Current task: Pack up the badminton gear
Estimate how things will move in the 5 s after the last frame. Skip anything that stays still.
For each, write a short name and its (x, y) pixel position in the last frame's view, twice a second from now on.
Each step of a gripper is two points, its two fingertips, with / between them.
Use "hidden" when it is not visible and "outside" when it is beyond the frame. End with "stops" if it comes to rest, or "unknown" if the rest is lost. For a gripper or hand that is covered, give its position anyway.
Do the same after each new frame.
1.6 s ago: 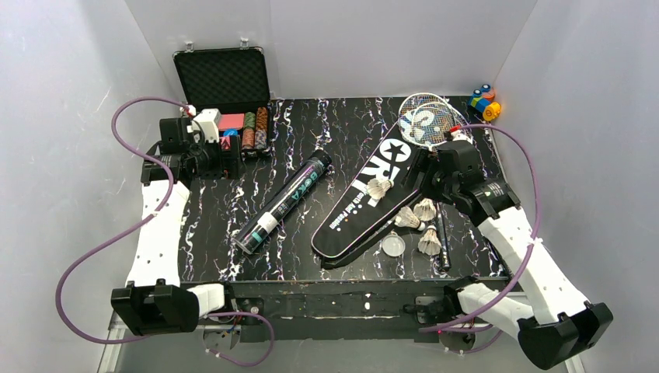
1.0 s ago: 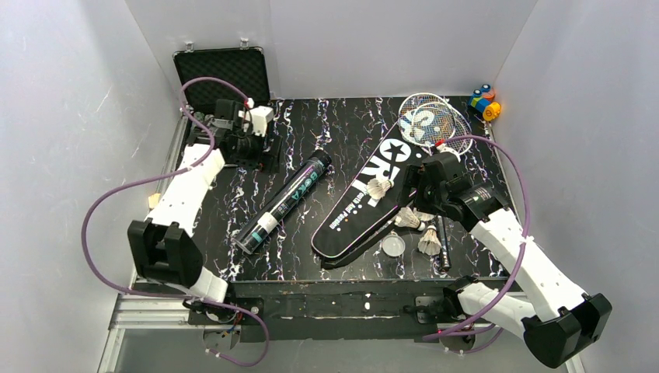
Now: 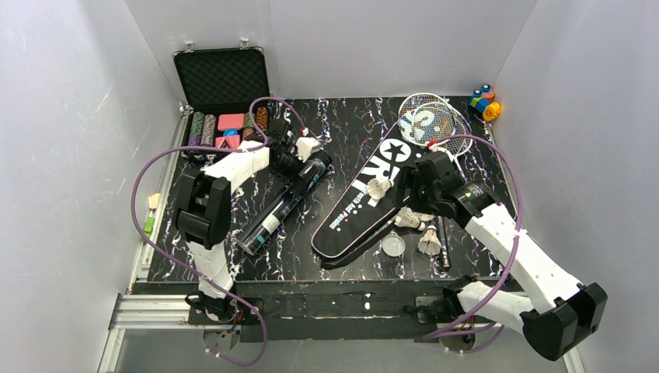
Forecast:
black shuttlecock tube: (285, 203) (279, 201) (273, 200) (271, 209) (275, 219) (283, 223) (285, 223) (285, 222) (286, 222) (290, 224) (291, 226)
white feather shuttlecock: (379, 186) (379, 186) (379, 186) (379, 186) (380, 182) (371, 190) (358, 213) (350, 214) (340, 213) (334, 212) (339, 205)
left gripper: (305, 194)/(289, 181) (295, 198)/(281, 185) (286, 203)/(272, 190) (281, 214)/(267, 200) (284, 226)/(273, 210) (281, 236)/(275, 214) (280, 237)/(275, 214) (282, 235)/(277, 213) (282, 235)/(277, 213) (285, 237)/(279, 215) (290, 238)/(281, 217)
right gripper: (395, 199)/(410, 207) (386, 192)/(398, 199) (378, 186)/(388, 192) (378, 186)/(385, 190) (385, 182)/(389, 187) (382, 191)/(384, 195) (372, 213)/(373, 217) (364, 213)/(366, 217) (353, 212)/(354, 216) (347, 210)/(348, 214) (373, 191)/(378, 202)

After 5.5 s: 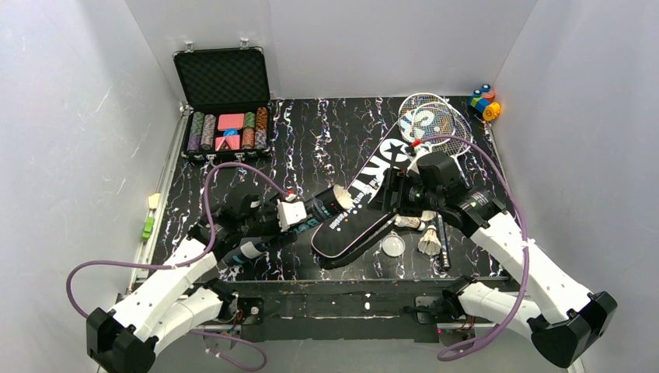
white feather shuttlecock: (409, 218) (409, 218) (404, 215) (394, 208) (377, 199) (363, 198) (350, 204) (341, 208) (334, 211) stops
right gripper: (370, 202)/(382, 210) (392, 211)/(402, 217) (397, 212)/(403, 217) (397, 206)/(401, 211) (387, 198)/(389, 202) (375, 197)/(376, 201) (363, 202)/(364, 206) (349, 207)/(350, 211) (335, 208)/(337, 213) (338, 205)/(343, 211) (394, 202)/(407, 213)

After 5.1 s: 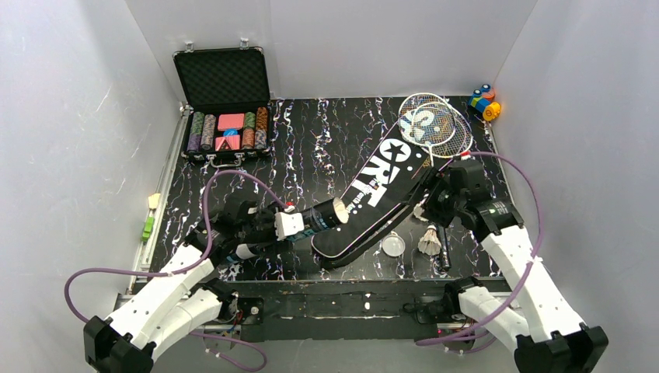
white feather shuttlecock: (424, 209) (424, 209) (424, 209) (429, 209) (406, 199) (377, 210) (364, 227) (355, 231) (345, 234) (341, 231) (340, 226)
right gripper: (405, 202)/(419, 213) (421, 207)/(432, 218) (424, 208)/(432, 217) (426, 207)/(432, 214) (407, 200)/(411, 206) (382, 214)/(383, 220) (372, 231)/(373, 236) (364, 235)/(366, 240) (352, 237)/(355, 242) (347, 232)/(350, 237) (351, 226)/(353, 232)

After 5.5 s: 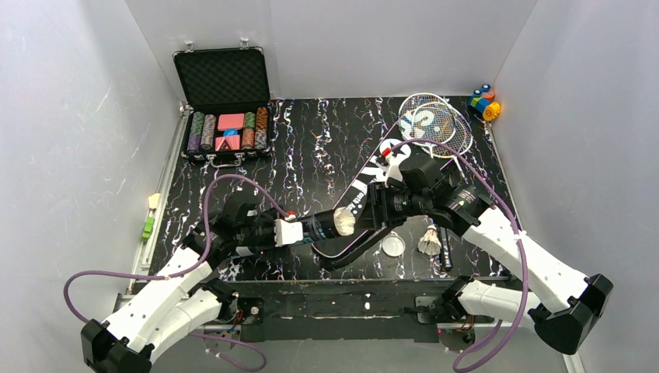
white feather shuttlecock: (429, 241) (429, 241) (429, 241) (429, 241) (429, 241) (429, 241) (429, 239) (397, 224) (356, 205) (351, 216) (358, 216)
right gripper: (354, 221)/(356, 228) (361, 216)/(367, 224) (368, 212)/(377, 220) (375, 208)/(388, 217) (399, 239)/(415, 248) (413, 237)/(425, 248) (418, 234)/(426, 243) (396, 223)/(401, 230) (366, 208)/(367, 214) (364, 219)/(365, 224) (368, 221)/(370, 225)

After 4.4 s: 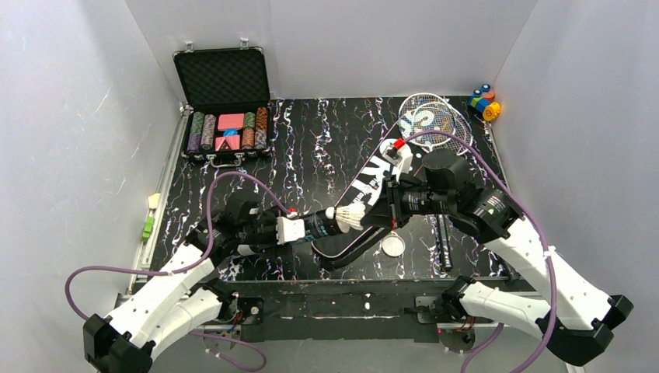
white feather shuttlecock: (347, 216) (360, 214) (351, 221) (343, 225) (339, 227) (339, 226) (339, 222) (338, 217) (334, 215) (337, 222) (335, 221)
right gripper: (360, 219)/(361, 225) (371, 219)/(372, 224) (358, 226)/(360, 230) (346, 229)/(348, 234) (343, 228)/(346, 233) (346, 226)/(350, 232) (346, 222)/(349, 228) (340, 215)/(343, 221) (335, 210)/(337, 218) (374, 202)/(384, 212) (383, 241)/(398, 245)

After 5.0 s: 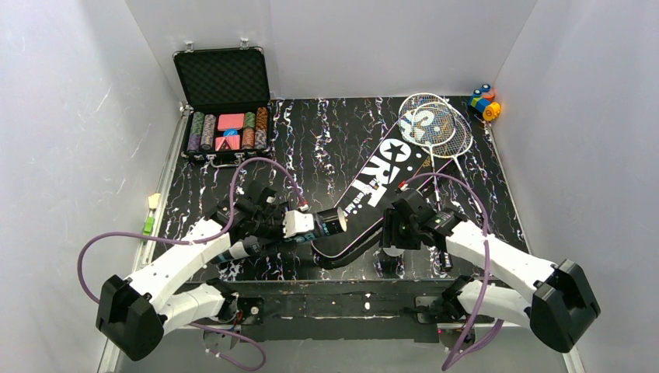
white feather shuttlecock: (335, 221) (335, 223) (335, 228) (335, 234) (335, 233) (335, 232) hidden hidden hidden hidden hidden
round translucent tube lid: (392, 244) (393, 248) (387, 245) (372, 235) (360, 232) (348, 231) (344, 230) (343, 229) (342, 228) stops
right gripper: (383, 245)/(399, 248) (386, 247)/(396, 250) (380, 244)/(385, 247) (365, 235)/(367, 239) (354, 234)/(355, 238) (344, 232)/(345, 236) (340, 232)/(341, 236) (338, 233)/(339, 237) (337, 232)/(338, 236) (339, 228)/(340, 232) (341, 226)/(342, 230)

